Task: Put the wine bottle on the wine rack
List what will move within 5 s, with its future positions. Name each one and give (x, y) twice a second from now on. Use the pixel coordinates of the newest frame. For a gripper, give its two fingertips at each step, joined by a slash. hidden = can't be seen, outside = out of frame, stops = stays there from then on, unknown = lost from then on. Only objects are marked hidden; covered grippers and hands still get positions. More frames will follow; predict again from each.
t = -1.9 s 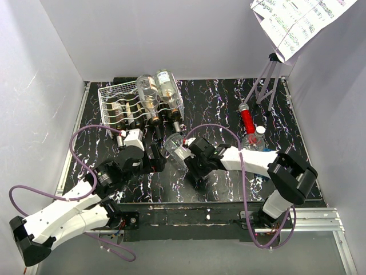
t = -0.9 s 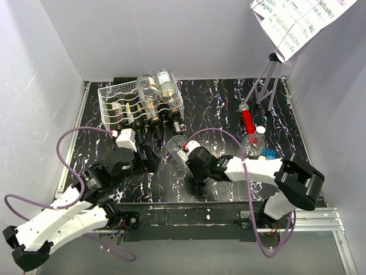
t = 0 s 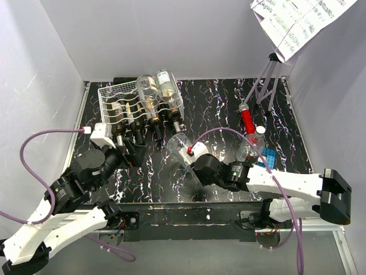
clear bottle with white label: (186, 157) (164, 134) (133, 121) (126, 108) (129, 100) stops
robot's left gripper: (129, 146)/(148, 146) (126, 113)/(149, 112) (86, 101)/(108, 95) (71, 110)/(92, 105) (87, 120)/(109, 115) (87, 122)/(109, 117) (88, 124)/(110, 119) (91, 127)/(113, 126) (155, 126)/(171, 135) (229, 118)/(246, 130) (250, 126)/(265, 138)
robot's right gripper: (199, 175)/(205, 170) (172, 155)/(179, 150) (138, 142)/(144, 138) (131, 126)/(137, 124) (131, 118)/(138, 116) (127, 113)/(135, 113) (122, 110)/(137, 109) (132, 88)/(150, 86) (228, 100)/(249, 103) (269, 133)/(290, 141) (305, 136)/(318, 145)

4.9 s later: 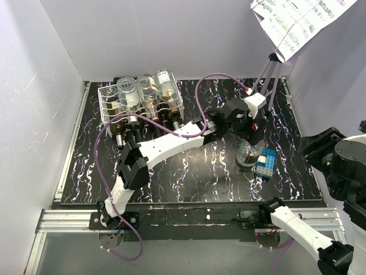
clear bottle with red-black label: (251, 148) (251, 148) (251, 148) (243, 150) (212, 157) (193, 164) (187, 167) (186, 170) stops
robot's left gripper: (249, 125)/(264, 137) (258, 126)/(268, 136) (260, 132)/(265, 138) (255, 132)/(260, 136) (200, 142)/(205, 142) (177, 159)/(179, 155) (169, 171)/(169, 166) (168, 172)/(168, 167) (165, 179)/(167, 168) (159, 181)/(166, 167) (146, 173)/(163, 165)
robot's right gripper: (303, 136)/(316, 146) (312, 138)/(324, 148) (312, 138)/(324, 148) (294, 144)/(310, 152) (245, 154)/(263, 156) (218, 158)/(233, 155) (207, 163)/(222, 161) (202, 158)/(217, 157) (197, 154)/(211, 153) (199, 155)/(212, 153) (206, 158)/(220, 154)

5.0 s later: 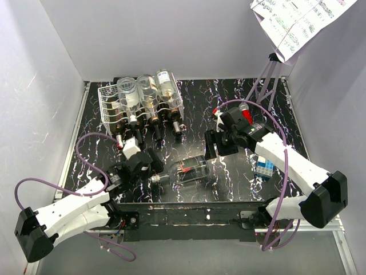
clear bottle with red-black label: (185, 171) (184, 170) (183, 169) (183, 168) (183, 169) (184, 164) (183, 163) (178, 157) (157, 128) (128, 106) (107, 104)
robot's left gripper: (146, 171)/(163, 163) (159, 156)/(173, 171) (159, 166)/(168, 182) (166, 172)/(172, 183) (164, 172)/(170, 183) (167, 175)/(169, 179) (167, 175)/(170, 179) (161, 171)/(165, 175) (151, 147)/(156, 151) (127, 129)/(133, 128) (115, 125)/(119, 123)
robot's right gripper: (206, 158)/(220, 154) (206, 160)/(220, 157) (207, 160)/(221, 158) (209, 160)/(223, 157) (210, 159)/(224, 156) (210, 158)/(225, 156) (211, 157)/(226, 155) (211, 157)/(226, 155) (213, 154)/(228, 153) (213, 154)/(229, 153) (214, 156)/(232, 156)

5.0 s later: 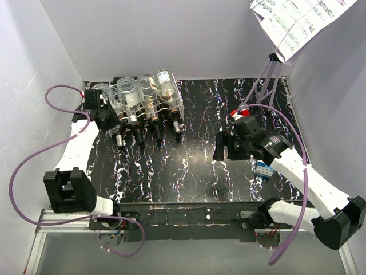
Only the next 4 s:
robot's left gripper: (114, 124)/(119, 122) (116, 118)/(120, 116) (115, 117)/(119, 115) (110, 116)/(120, 111) (103, 110)/(119, 102) (96, 96)/(112, 88) (100, 99)/(114, 93) (99, 101)/(116, 95) (89, 94)/(108, 86)
robot's right gripper: (214, 157)/(232, 156) (216, 159)/(234, 158) (215, 160)/(233, 159) (215, 161)/(232, 160) (215, 161)/(232, 160) (215, 161)/(232, 160) (215, 161)/(233, 160) (215, 155)/(232, 155) (230, 143)/(250, 144)

